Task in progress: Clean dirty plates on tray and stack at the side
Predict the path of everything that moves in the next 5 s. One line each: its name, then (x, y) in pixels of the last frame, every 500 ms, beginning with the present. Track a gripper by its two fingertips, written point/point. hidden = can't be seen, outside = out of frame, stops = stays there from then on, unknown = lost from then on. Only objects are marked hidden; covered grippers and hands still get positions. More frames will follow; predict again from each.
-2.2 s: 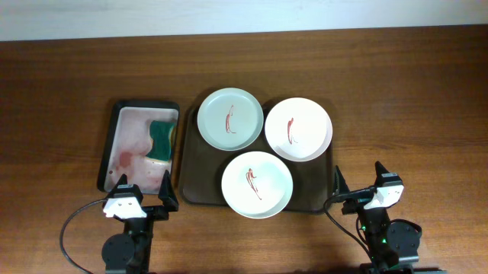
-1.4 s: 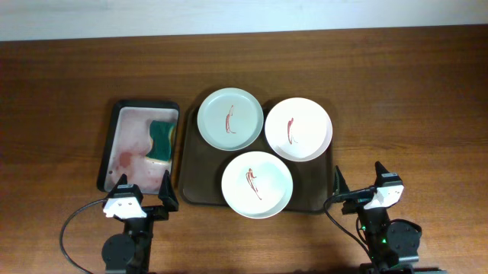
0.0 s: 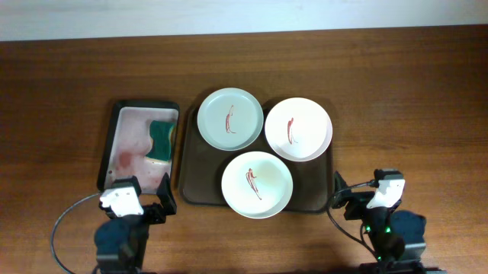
green and yellow sponge: (161, 141) (161, 141) (161, 141) (161, 143) (161, 145) (159, 152) (157, 155) (158, 153) (158, 151) (157, 153) (159, 158)
robot's left gripper: (126, 181)/(165, 176) (121, 164)/(162, 156) (122, 131)/(163, 123) (145, 127)/(170, 122) (153, 141)/(172, 137) (159, 144)/(159, 144) (158, 152)/(158, 152) (159, 155)/(159, 155) (158, 149)/(158, 149) (155, 143)/(155, 143) (161, 154)/(161, 154)
robot's right gripper: (337, 173)/(374, 171) (335, 162)/(373, 163) (331, 154)/(369, 156) (330, 155)/(368, 156) (330, 155)/(368, 157) (327, 161)/(364, 163) (300, 171)/(318, 171) (289, 183)/(293, 184) (290, 181)/(290, 181) stops

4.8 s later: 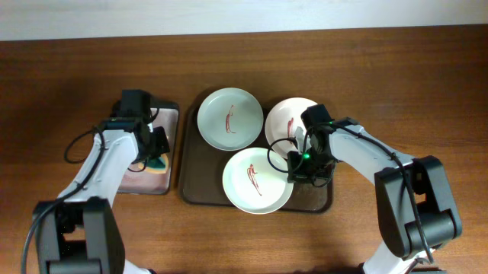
green and yellow sponge: (156, 158) (165, 157) (191, 161) (228, 168) (259, 178) (256, 180) (246, 181) (260, 189) (248, 184) (241, 170) (263, 183)
robot's left gripper: (155, 151)/(155, 151) (170, 151)/(170, 151) (173, 133)/(173, 133) (241, 148)/(241, 148) (265, 172)/(265, 172) (253, 173)/(253, 173) (245, 169)/(245, 169) (262, 179)/(262, 179) (246, 176)/(246, 176) (232, 163)/(232, 163) (269, 179)/(269, 179)

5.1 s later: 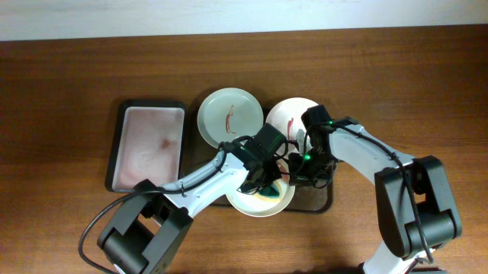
green and yellow sponge: (268, 187) (262, 186) (234, 167) (198, 157) (159, 151) (158, 155) (159, 153) (160, 153) (161, 150) (162, 151) (161, 156)
cream white plate: (260, 183) (256, 183) (256, 179) (260, 174) (264, 170) (276, 154) (257, 133) (282, 124) (364, 124) (392, 148) (386, 157)
robot's left gripper: (269, 180)/(269, 180) (254, 178)/(254, 178) (230, 157)/(230, 157) (192, 151)/(192, 151) (158, 144)/(158, 144) (159, 148)/(159, 148) (159, 147)/(161, 146) (150, 147)/(171, 141) (156, 140)/(169, 137) (154, 140)/(173, 136) (160, 159)/(170, 156)
robot's right gripper: (291, 184)/(291, 184) (289, 184)/(289, 184) (288, 184)/(294, 185) (283, 187)/(283, 187) (299, 164)/(299, 164) (309, 145)/(309, 145) (292, 131)/(292, 131) (311, 127)/(311, 127) (406, 142)/(406, 143) (423, 170)/(423, 170) (410, 169)/(417, 175)

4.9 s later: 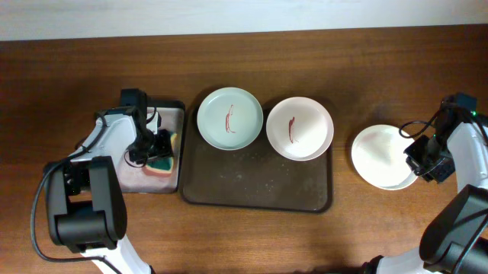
green and yellow sponge: (161, 156) (162, 155) (164, 152) (164, 151) (164, 151) (164, 151) (164, 151) (163, 147) (154, 126) (151, 122) (150, 122)
pale pink plate: (300, 129) (300, 129) (300, 129) (298, 134) (294, 143) (290, 151) (284, 161) (278, 168) stops
robot's left gripper: (156, 158)/(173, 154) (166, 158)/(166, 157) (155, 157)/(174, 152) (156, 157)/(173, 152) (156, 157)/(173, 152) (156, 156)/(173, 152) (160, 154)/(170, 151) (166, 154)/(166, 154) (155, 128)/(155, 128) (148, 122)/(148, 122) (144, 122)/(144, 122)
robot's right gripper: (414, 170)/(420, 176) (379, 153)/(387, 159) (335, 134)/(349, 135) (330, 122)/(340, 123) (330, 124)/(332, 124) (323, 147)/(324, 147) (310, 165)/(310, 165) (308, 166)/(314, 166) (306, 159)/(315, 159) stops

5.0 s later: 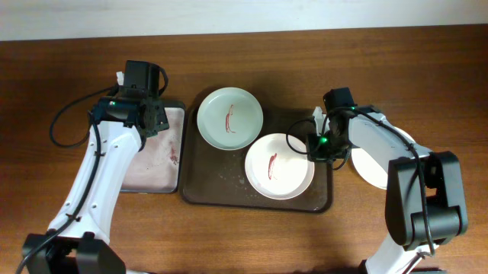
green and yellow sponge: (150, 122) (150, 122) (150, 123) (152, 124) (189, 138) (260, 145) (278, 166) (262, 164) (276, 146) (265, 164) (243, 161)
robot's left gripper: (144, 122)/(144, 122) (144, 122)/(144, 122) (144, 124)/(144, 124) (147, 124)/(147, 124) (190, 141)/(190, 141) (261, 149)/(261, 149) (280, 165)/(280, 165) (260, 165)/(260, 165) (277, 148)/(277, 148) (268, 166)/(268, 166) (250, 158)/(250, 158)

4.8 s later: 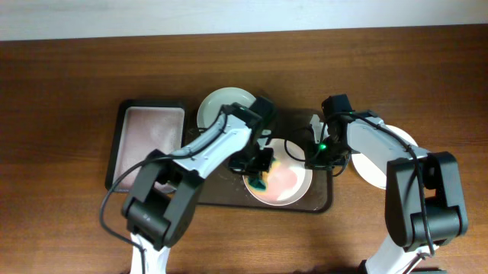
green and yellow sponge: (260, 174) (218, 141) (166, 134) (156, 147) (156, 145) (156, 143) stops
pale pink plate: (278, 172) (278, 170) (294, 149) (296, 135) (318, 127) (340, 118) (375, 133) (383, 136) (337, 123) (308, 121) (308, 119)
robot's left gripper: (261, 177)/(261, 177) (216, 140)/(216, 140) (166, 136)/(166, 136) (148, 145)/(161, 144) (147, 163)/(171, 160) (158, 163)/(160, 163) (137, 152)/(167, 149) (131, 141)/(162, 135) (130, 146)/(164, 139) stops
robot's right gripper: (307, 167)/(310, 167) (309, 170)/(310, 170) (328, 144)/(328, 144) (326, 126)/(326, 126) (331, 118)/(331, 118) (372, 121)/(372, 121) (425, 148)/(425, 148) (415, 163)/(416, 163) (369, 126)/(369, 126) (331, 111)/(331, 111) (319, 110)/(319, 110)

